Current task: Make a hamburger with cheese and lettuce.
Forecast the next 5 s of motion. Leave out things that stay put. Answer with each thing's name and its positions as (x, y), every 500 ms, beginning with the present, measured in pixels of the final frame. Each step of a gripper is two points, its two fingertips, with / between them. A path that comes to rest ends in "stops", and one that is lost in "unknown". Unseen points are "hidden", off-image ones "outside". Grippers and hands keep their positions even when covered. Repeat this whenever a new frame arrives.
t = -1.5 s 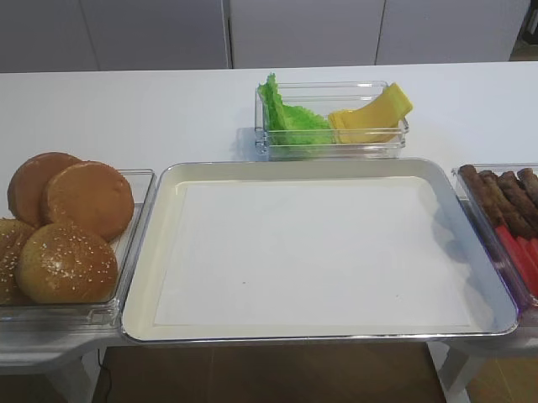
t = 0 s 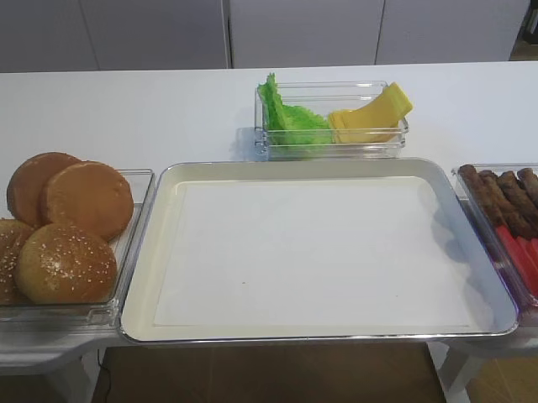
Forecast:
bottom bun half: (46, 190) (46, 190) (46, 190) (46, 190) (46, 190) (44, 190) (43, 179) (42, 129) (91, 102) (171, 101) (220, 138)
robot's left gripper: outside outside/(40, 142) outside/(22, 161) (17, 172)/(46, 172) (29, 182)/(56, 181) (40, 184)/(51, 183) (43, 182)/(50, 182) (37, 122)/(44, 122) (54, 58)/(62, 58) (163, 83)/(170, 87) (247, 131)/(254, 138)

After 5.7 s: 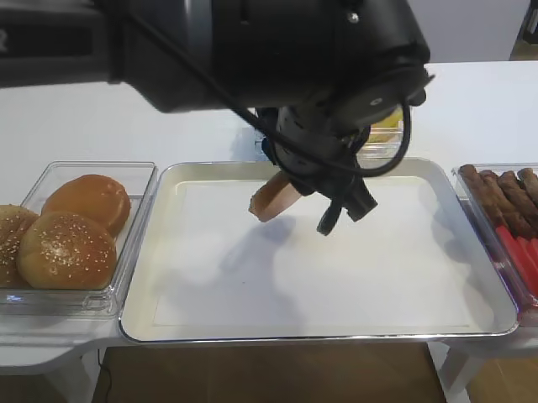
bottom bun half: (282, 191) (283, 201) (284, 207) (283, 209) (285, 214) (292, 219) (297, 231) (299, 240) stops
robot's left gripper: (292, 168)/(300, 176) (291, 175)/(299, 183) (293, 186)/(301, 194) (290, 188)/(300, 198) (286, 186)/(306, 206) (299, 194)/(322, 218) (300, 197)/(330, 227) (303, 210)/(333, 240) (232, 159)/(265, 176) (101, 92)/(135, 98) outside/(17, 82)

